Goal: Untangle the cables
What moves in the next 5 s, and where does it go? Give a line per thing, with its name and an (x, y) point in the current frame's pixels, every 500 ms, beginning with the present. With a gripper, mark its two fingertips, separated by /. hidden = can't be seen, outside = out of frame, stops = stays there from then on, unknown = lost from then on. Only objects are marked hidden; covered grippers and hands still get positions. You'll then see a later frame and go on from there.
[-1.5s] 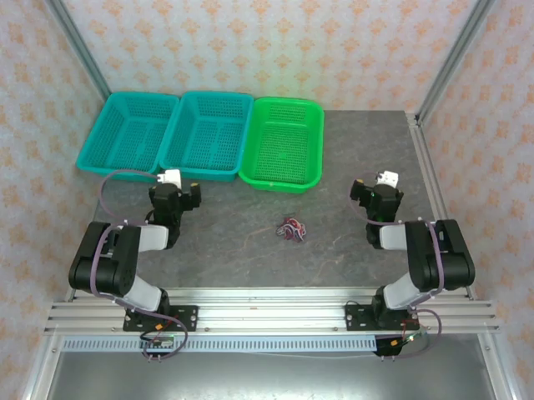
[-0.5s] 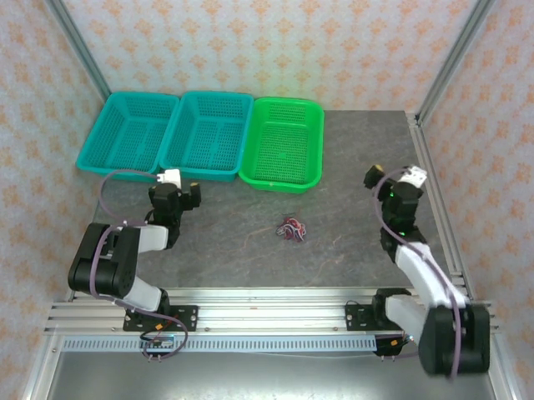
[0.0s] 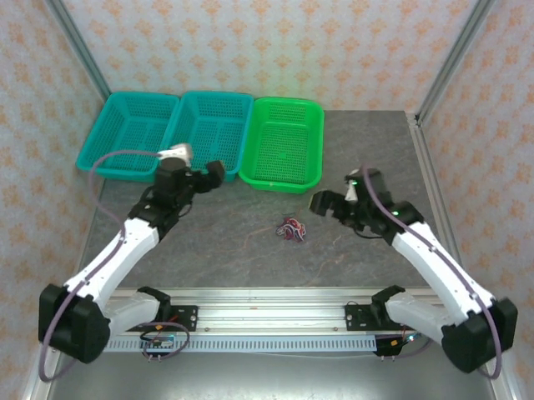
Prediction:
orange cable: (291, 228) (291, 228) (291, 228) (291, 228) (291, 228) (296, 225) (297, 223) (298, 221) (299, 218) (299, 215) (299, 211)
red cable: (291, 229) (291, 229) (291, 229) (291, 229) (291, 229) (296, 230) (313, 221) (335, 210) (336, 206) (325, 206) (316, 206)
white cable: (291, 229) (291, 229) (291, 229) (291, 229) (291, 229) (296, 231) (314, 221) (336, 209) (337, 205) (325, 204) (315, 204)
purple cable: (292, 231) (292, 231) (292, 231) (292, 231) (292, 231) (297, 232) (315, 223) (337, 213) (338, 209) (328, 209) (319, 208)
black cable: (290, 227) (290, 227) (290, 227) (290, 227) (291, 228) (296, 229) (314, 221) (336, 212) (337, 208) (327, 207) (317, 206)
robot's left gripper: (190, 172)/(217, 164) (270, 207)/(291, 208) (285, 212)/(300, 214) (294, 208)/(303, 209) (297, 209)/(297, 209) (302, 201)/(302, 201) (301, 180)/(301, 180) (248, 172)/(248, 172) (230, 232)/(238, 233) (266, 216)/(278, 229) (302, 213)/(317, 233)
robot's right gripper: (315, 204)/(341, 214) (319, 218)/(344, 233) (333, 220)/(354, 239) (333, 220)/(354, 240) (327, 221)/(348, 235) (301, 219)/(322, 218) (319, 205)/(334, 210) (348, 210)/(349, 210) (337, 196)/(338, 196) (321, 196)/(322, 196) (319, 197)/(319, 197)

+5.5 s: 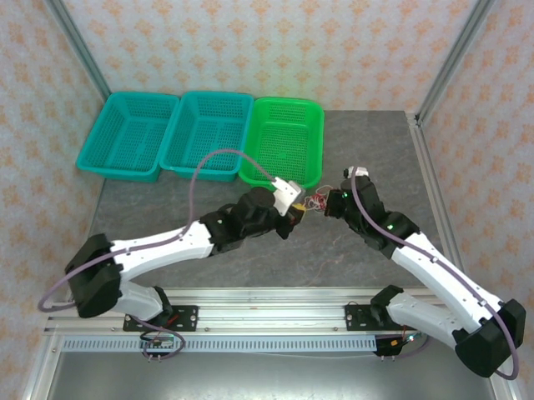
orange cable: (302, 208) (281, 171) (275, 175) (276, 185) (265, 237) (267, 227) (269, 228) stops
red cable: (320, 202) (321, 217) (290, 223) (280, 227) (287, 227) (320, 231) (330, 233) (330, 233) (330, 233) (333, 233) (335, 234)
white cable: (317, 200) (313, 212) (285, 219) (277, 224) (285, 225) (325, 221) (333, 220) (333, 220) (332, 220) (335, 224) (337, 228)
purple cable: (322, 204) (327, 216) (295, 223) (284, 228) (289, 226) (319, 225) (326, 227) stops
black cable: (320, 203) (325, 214) (292, 221) (282, 225) (285, 219) (310, 208) (312, 212) stops
robot's left gripper: (304, 208)/(304, 208) (264, 190)/(264, 190) (261, 194)/(262, 194) (266, 203)/(266, 203) (246, 193)/(248, 194) (247, 201)/(259, 204) (240, 221)/(254, 224) (245, 225)/(265, 232) (247, 220)/(267, 229) (236, 209)/(259, 212) (229, 231)/(242, 226)
robot's right gripper: (333, 194)/(334, 194) (363, 217)/(366, 220) (341, 197)/(359, 206) (270, 229)/(289, 214) (302, 205)/(302, 205) (343, 209)/(343, 209) (336, 211)/(336, 211) (335, 213)/(335, 213) (335, 214)/(335, 214) (319, 204)/(337, 208) (309, 206)/(328, 210)

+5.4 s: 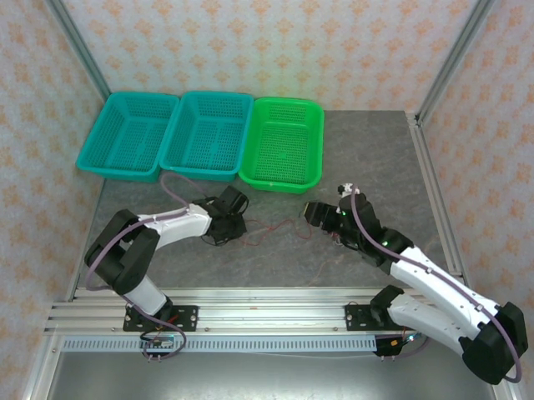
orange cable: (273, 231) (271, 159) (289, 129) (287, 144) (275, 153) stops
red cable: (336, 234) (336, 234) (337, 233) (338, 233) (338, 233) hidden hidden hidden (300, 238) stops
white cable: (340, 231) (340, 231) (341, 230) (341, 230) (341, 231) hidden hidden (279, 242) (284, 239) (280, 241) (279, 243)
purple cable: (330, 228) (330, 228) (329, 227) (329, 227) (329, 227) hidden hidden hidden (293, 251) (295, 251) (298, 252)
black cable: (313, 212) (313, 212) (313, 212) (313, 212) (313, 212) hidden hidden hidden (283, 248) stops
robot's left gripper: (237, 233)/(237, 233) (252, 163)/(252, 163) (269, 76)/(269, 76) (267, 132)/(283, 131) (244, 130)/(264, 131) (248, 190)/(266, 193) (249, 186)/(269, 190) (236, 195)/(257, 198) (274, 210)/(290, 218) (288, 235)/(295, 237) (292, 239)/(293, 239)
robot's right gripper: (310, 207)/(329, 211) (292, 203)/(308, 202) (320, 193)/(336, 192) (330, 199)/(348, 202) (341, 208)/(361, 220) (342, 217)/(342, 217) (310, 217)/(310, 217) (275, 249)/(294, 224) (317, 208)/(341, 212) (310, 237)/(326, 244) (306, 240)/(314, 241)

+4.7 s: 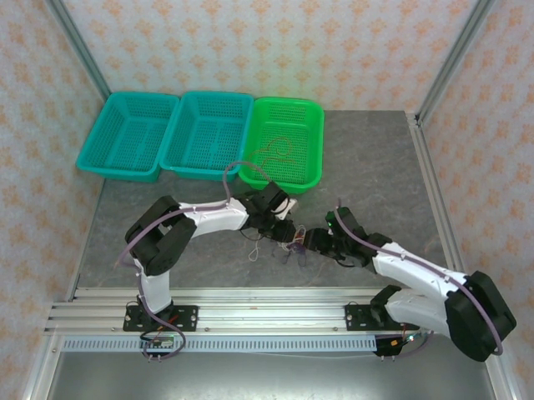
red cable: (298, 239) (297, 238) (297, 238) (299, 232) (300, 226) (302, 220) (301, 217) stops
white cable: (279, 242) (279, 243) (279, 243) (279, 239) (279, 235) (280, 231) (282, 230) stops
purple cable: (295, 252) (299, 252) (299, 252) (298, 249) (298, 245) (298, 241) (299, 237) (300, 233) stops
black cable: (282, 248) (281, 249) (281, 249) (279, 246) (277, 242) (275, 239) (282, 236) (289, 234) stops
robot's left gripper: (289, 237)/(293, 238) (293, 239)/(293, 239) (292, 239)/(292, 239) (282, 235)/(282, 235) (259, 229)/(271, 230) (285, 211)/(301, 219) (285, 224)/(285, 224) (273, 230)/(273, 230) stops
robot's right gripper: (307, 240)/(321, 245) (306, 237)/(312, 238) (303, 237)/(306, 238) (329, 227)/(329, 227) (336, 217)/(336, 217) (315, 214)/(315, 214) (336, 210)/(336, 210) (337, 214)/(345, 227) (328, 212)/(337, 225) (308, 196)/(313, 201) (310, 201)/(318, 209)

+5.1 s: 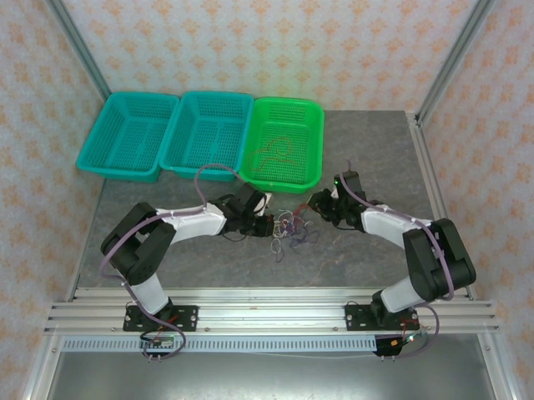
red cable: (299, 213) (333, 206) (341, 196) (308, 171) (286, 156) stops
white cable: (285, 228) (271, 226) (262, 225) (261, 225) (261, 225) (261, 225) (261, 225) (261, 226) (260, 229) (255, 237) (249, 248)
purple cable: (300, 233) (285, 238) (274, 242) (274, 242) (274, 242) (274, 242) (274, 242) (273, 241) (273, 239) (269, 243) (265, 248)
black cable: (290, 233) (278, 225) (270, 219) (270, 219) (270, 219) (270, 219) (270, 219) (269, 219) (268, 218) (260, 226) (250, 236)
robot's left gripper: (272, 230)/(272, 230) (250, 230)/(250, 230) (236, 226)/(253, 226) (239, 187)/(259, 187) (224, 192)/(245, 194) (224, 214)/(247, 212) (245, 255)/(260, 256) (257, 257)/(264, 257) (258, 241)/(258, 241) (247, 210)/(247, 210) (232, 200)/(232, 200)
robot's right gripper: (310, 203)/(314, 207) (356, 194)/(356, 194) (384, 188)/(384, 188) (342, 163)/(342, 163) (308, 132)/(310, 133) (320, 120)/(334, 127) (321, 200)/(335, 207) (307, 218)/(321, 224) (287, 220)/(302, 218) (254, 226)/(267, 207) (228, 213)/(238, 203)

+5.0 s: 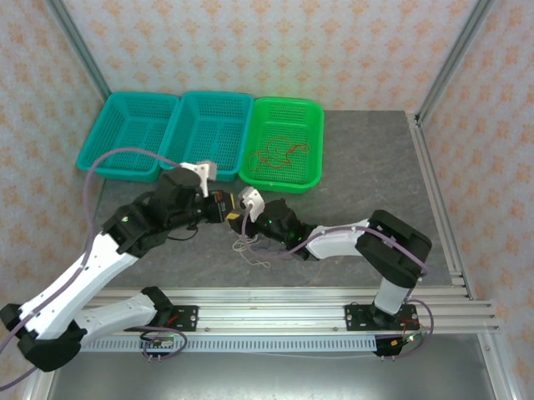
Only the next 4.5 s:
white cable: (249, 248) (269, 241) (284, 240) (287, 244) (292, 243) (305, 242) (318, 240) stops
purple cable: (265, 248) (287, 243) (302, 242) (304, 246) (308, 247) (318, 249) (329, 252) (332, 254) stops
black cable: (250, 236) (264, 237) (273, 248) (275, 262) (270, 256) (256, 241) (242, 226) (243, 208) (253, 188) (219, 98)
robot's left gripper: (231, 199)/(232, 199) (193, 196)/(193, 196) (219, 220)/(236, 225) (269, 212)/(279, 234) (285, 209)/(291, 218) (282, 211)/(282, 211) (232, 173)/(232, 173) (237, 196)/(237, 196) (230, 126)/(230, 126) (205, 77)/(205, 77)
robot's right gripper: (229, 214)/(239, 203) (282, 207)/(282, 206) (280, 207)/(281, 206) (282, 211)/(283, 210) (281, 212)/(282, 212) (289, 212)/(295, 208) (343, 217)/(346, 218) (322, 211)/(340, 214) (320, 185)/(341, 188) (324, 191)/(344, 197)

